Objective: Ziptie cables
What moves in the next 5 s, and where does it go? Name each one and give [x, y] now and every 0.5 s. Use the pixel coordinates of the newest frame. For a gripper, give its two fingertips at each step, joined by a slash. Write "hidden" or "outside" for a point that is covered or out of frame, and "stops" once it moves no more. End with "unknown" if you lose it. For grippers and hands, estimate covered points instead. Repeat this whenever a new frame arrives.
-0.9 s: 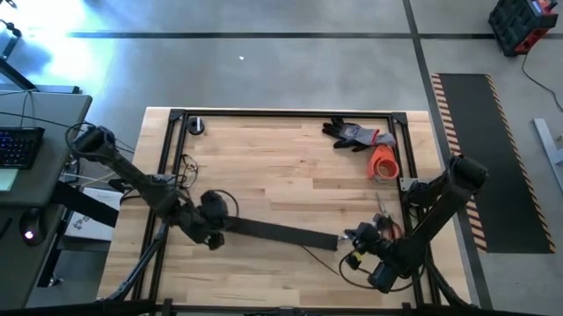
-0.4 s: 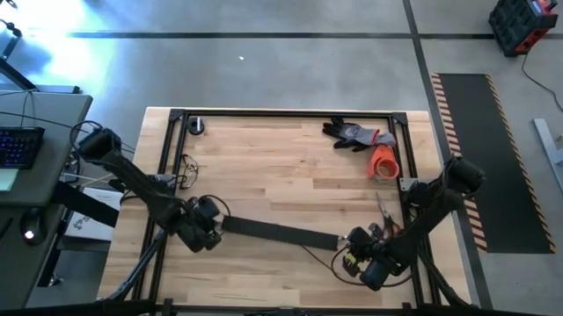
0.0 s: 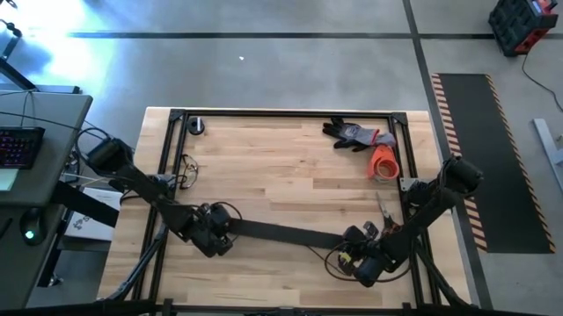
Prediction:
long black slotted cable duct: [284, 233] [286, 234] [287, 233] [288, 230] [288, 229] [285, 225] [283, 218] [282, 213] [281, 201] [281, 197] [281, 197]
robot's left gripper: [229, 229]/[229, 229] [231, 229]/[231, 229] [231, 225]/[231, 225] [229, 223]/[229, 223] [237, 221]/[237, 221] [237, 224]/[237, 224] [237, 210]/[237, 210] [243, 213]/[243, 213] [244, 198]/[244, 198] [241, 181]/[241, 181] [228, 162]/[228, 162]
robot's right gripper: [342, 244]/[342, 244] [346, 246]/[346, 246] [345, 242]/[345, 242] [353, 233]/[353, 233] [336, 227]/[336, 227] [330, 227]/[330, 227] [324, 209]/[324, 209] [318, 211]/[318, 211] [315, 195]/[315, 195] [326, 190]/[326, 190] [348, 181]/[348, 181]

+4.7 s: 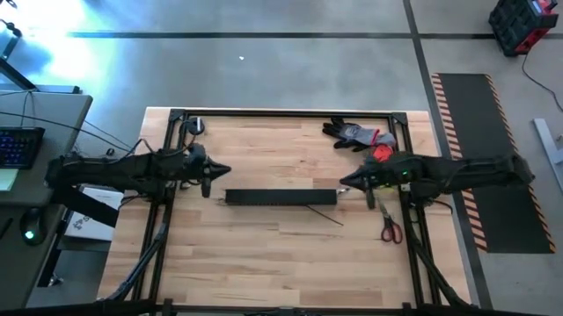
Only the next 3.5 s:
robot's right gripper: [338, 182]/[338, 182] [352, 184]/[352, 184] [355, 186]/[355, 186] [354, 181]/[354, 181] stops

